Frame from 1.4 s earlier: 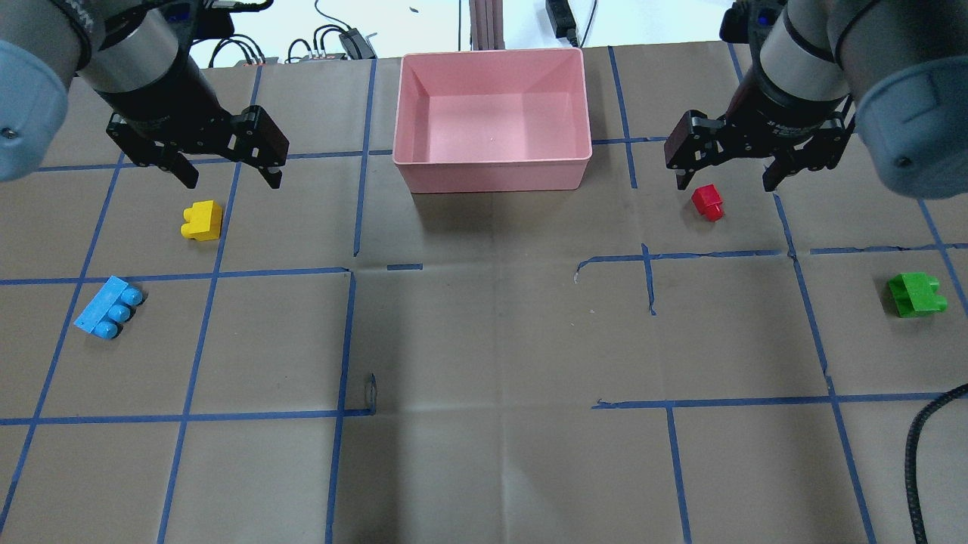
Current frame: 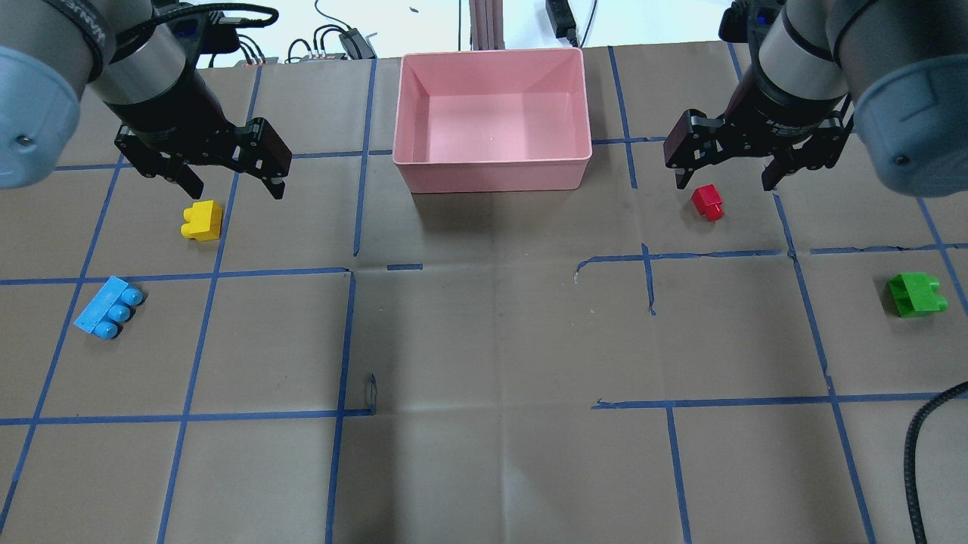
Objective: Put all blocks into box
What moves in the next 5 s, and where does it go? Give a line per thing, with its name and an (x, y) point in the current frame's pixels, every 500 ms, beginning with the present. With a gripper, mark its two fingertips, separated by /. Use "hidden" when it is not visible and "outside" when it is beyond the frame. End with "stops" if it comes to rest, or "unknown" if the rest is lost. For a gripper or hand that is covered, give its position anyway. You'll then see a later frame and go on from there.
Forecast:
blue block: (109, 307) (109, 307) (109, 307) (109, 307) (109, 307) (109, 307) (109, 307) (109, 307) (109, 307) (109, 307) (88, 294)
green block: (915, 295) (915, 295) (915, 295) (915, 295) (915, 295) (915, 295) (915, 295) (915, 295) (915, 295) (915, 295) (933, 225)
robot's left gripper: (204, 192)/(278, 191) (114, 193)/(184, 194) outside/(31, 257) outside/(18, 296) (12, 290)/(55, 308) (51, 290)/(93, 305) (81, 277)/(122, 293) (99, 290)/(139, 306) (101, 293)/(141, 309) (109, 299)/(137, 309) (94, 289)/(122, 298)
robot's right gripper: (681, 184)/(760, 185) (685, 185)/(763, 186) (767, 188)/(842, 183) (911, 211)/outside (945, 225)/outside (935, 264)/outside (924, 292)/outside (909, 299)/(959, 289) (905, 301)/(952, 291) (907, 298)/(941, 291) (921, 245)/(956, 235)

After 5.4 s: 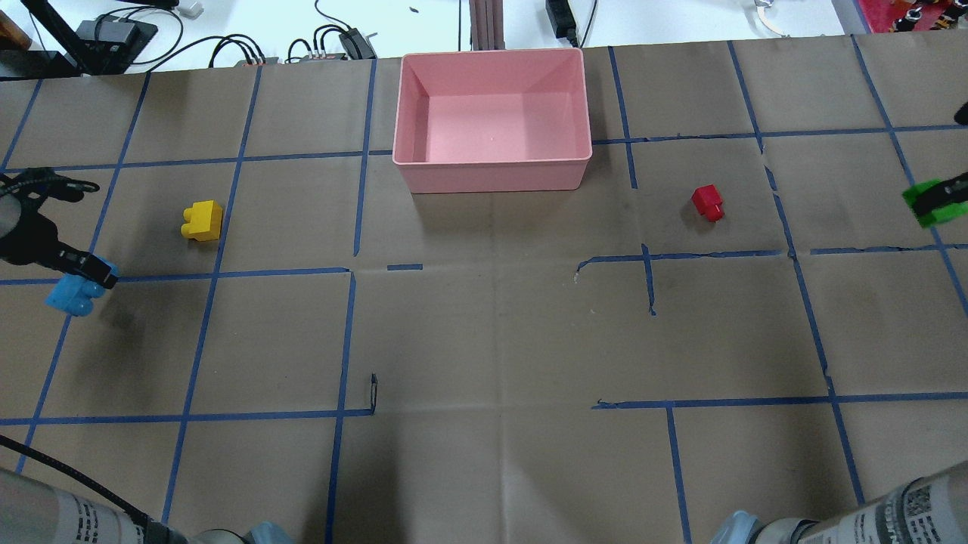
blue block: (82, 287) (113, 162) (200, 132) (287, 104) (375, 76) (442, 96) (465, 115) (470, 138) stops
green block: (935, 201) (693, 67) (639, 95) (588, 125) (537, 155) stops
robot's left gripper: (65, 232)/(96, 239) (107, 155)/(144, 157) (222, 114)/(261, 107) (281, 100)/(319, 92) (358, 75)/(395, 66) (425, 99)/(460, 90) (446, 104)/(481, 94) (435, 85)/(486, 70) (352, 64)/(405, 46) (223, 94)/(279, 78) (150, 146)/(207, 134)
robot's right gripper: (872, 131)/(909, 117) (687, 69)/(720, 61) (558, 89)/(589, 87) (532, 84)/(570, 86) (538, 77)/(586, 81) (637, 60)/(690, 56) (675, 135)/(729, 127) (682, 179)/(733, 173) (681, 185)/(731, 179) (677, 191)/(726, 184) (678, 198)/(724, 192)

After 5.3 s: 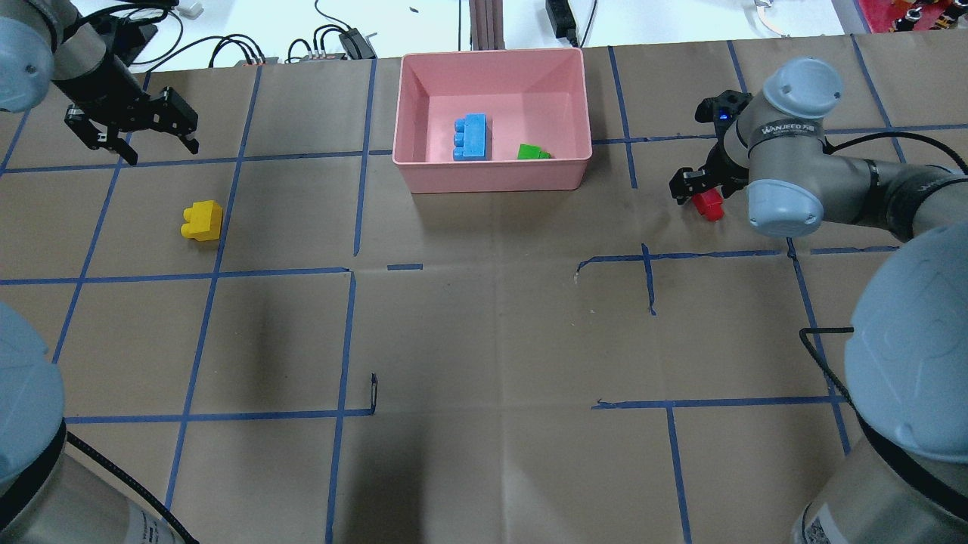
red block: (708, 202) (708, 202) (710, 206) (726, 161) (712, 107) (594, 88) (512, 111) (512, 127) stops
yellow block: (201, 221) (201, 221) (201, 221) (203, 222) (206, 225) (194, 224) (169, 194) (206, 131) (318, 86) (409, 84) (434, 99)
robot's left gripper: (131, 169)/(187, 161) (151, 195)/(202, 192) (180, 211)/(227, 212) (188, 221)/(233, 221) (195, 226)/(227, 226) (184, 232)/(215, 233) (156, 201)/(190, 202) (165, 130)/(202, 128) (299, 91)/(336, 82) (405, 94)/(438, 84) (426, 99)/(465, 87)
robot's right gripper: (685, 201)/(725, 195) (694, 204)/(724, 199) (698, 207)/(717, 204) (711, 168)/(730, 164) (681, 92)/(700, 86) (540, 81)/(557, 77) (487, 94)/(516, 93) (481, 95)/(528, 95) (540, 74)/(593, 73) (611, 105)/(676, 97) (640, 196)/(714, 186)

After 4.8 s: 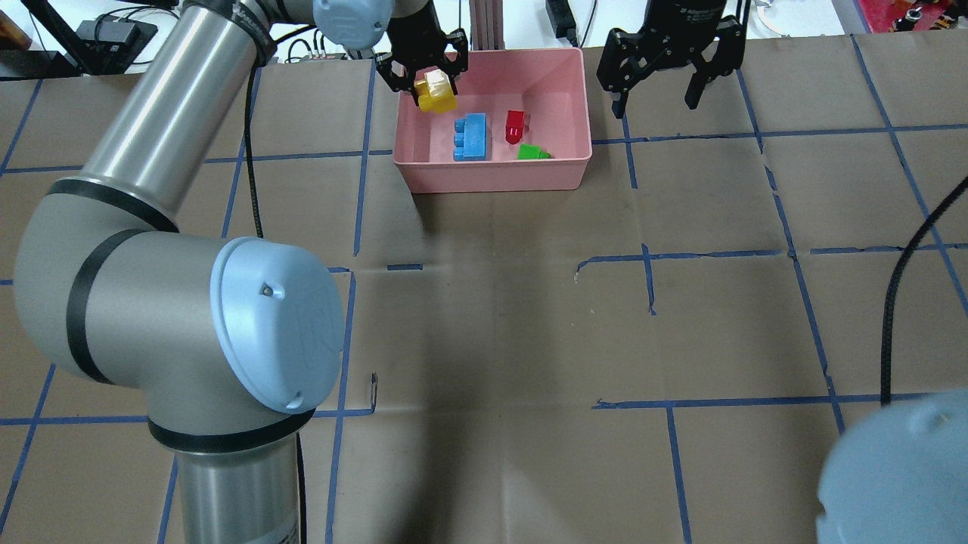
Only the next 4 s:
yellow block: (434, 92) (434, 106) (434, 119) (434, 128) stops
robot's left gripper: (426, 102)/(458, 92) (419, 92)/(468, 78) (364, 65)/(420, 54) (248, 93)/(317, 86) (232, 189)/(305, 182) (230, 196)/(304, 193) (219, 195)/(293, 195) stops
robot's right gripper: (629, 150)/(700, 141) (643, 211)/(720, 205) (649, 215)/(731, 216) (653, 224)/(735, 225) (658, 230)/(741, 231) (671, 239)/(755, 239) (681, 241)/(766, 243) stops

